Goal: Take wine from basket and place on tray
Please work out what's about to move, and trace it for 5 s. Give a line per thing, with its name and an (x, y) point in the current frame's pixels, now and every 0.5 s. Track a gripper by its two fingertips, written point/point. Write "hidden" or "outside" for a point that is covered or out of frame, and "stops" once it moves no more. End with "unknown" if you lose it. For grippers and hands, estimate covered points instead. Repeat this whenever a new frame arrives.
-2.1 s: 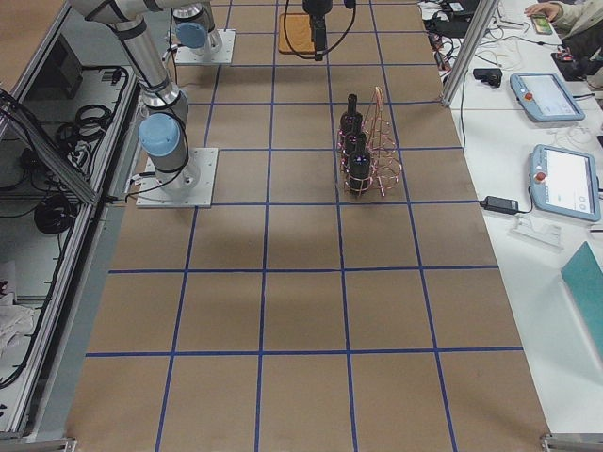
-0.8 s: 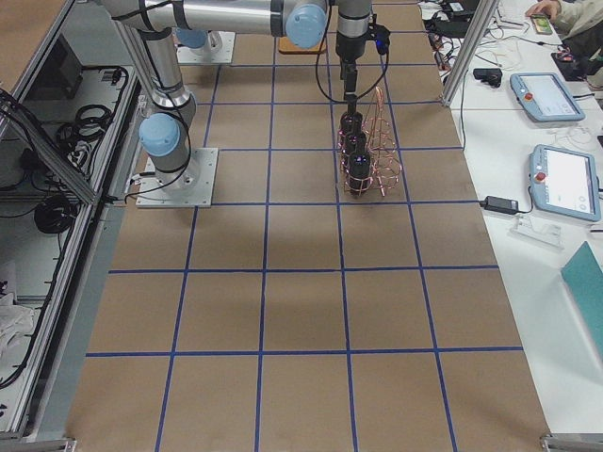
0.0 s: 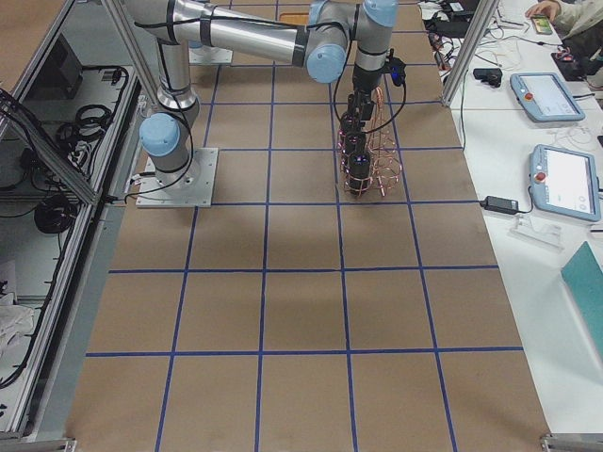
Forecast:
dark wine bottle: (355, 148) (355, 148) (355, 148) (356, 147) (356, 145) (354, 135) (335, 96) (323, 74) (314, 60) (314, 64) (315, 68)
right gripper: (359, 121)/(358, 114) (358, 124)/(357, 117) (358, 125)/(357, 120) (358, 124)/(357, 121) (359, 122)/(358, 118) (355, 112)/(354, 108) (336, 65)/(336, 61) (323, 43)/(323, 40) (313, 31)/(313, 27) (314, 36)/(314, 32) (315, 41)/(315, 37)

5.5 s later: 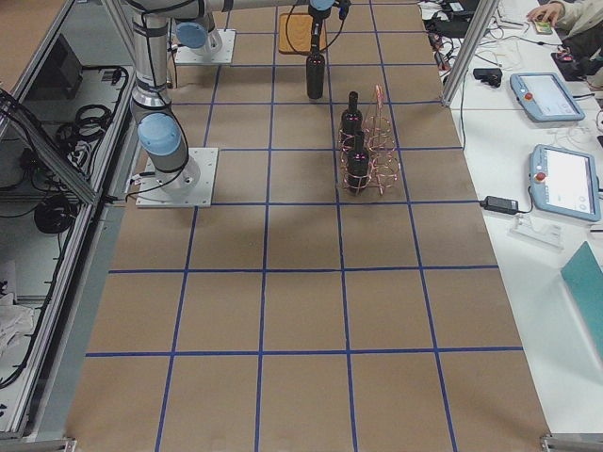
dark wine bottle: (316, 72) (313, 74) (312, 75) (312, 75) (312, 75) (312, 75) (312, 75) (312, 74) (311, 71) (307, 45) (302, 20)
right gripper: (316, 46)/(316, 42) (315, 46)/(315, 42) (317, 45)/(317, 41) (321, 47)/(321, 43) (328, 54)/(328, 50) (335, 62)/(334, 57) (335, 62)/(334, 57) stops

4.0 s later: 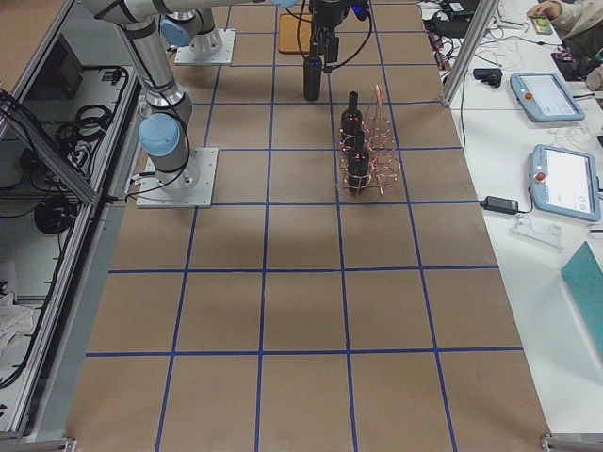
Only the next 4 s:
dark wine bottle: (312, 73) (307, 48) (302, 22) (300, 9) (302, 12) stops

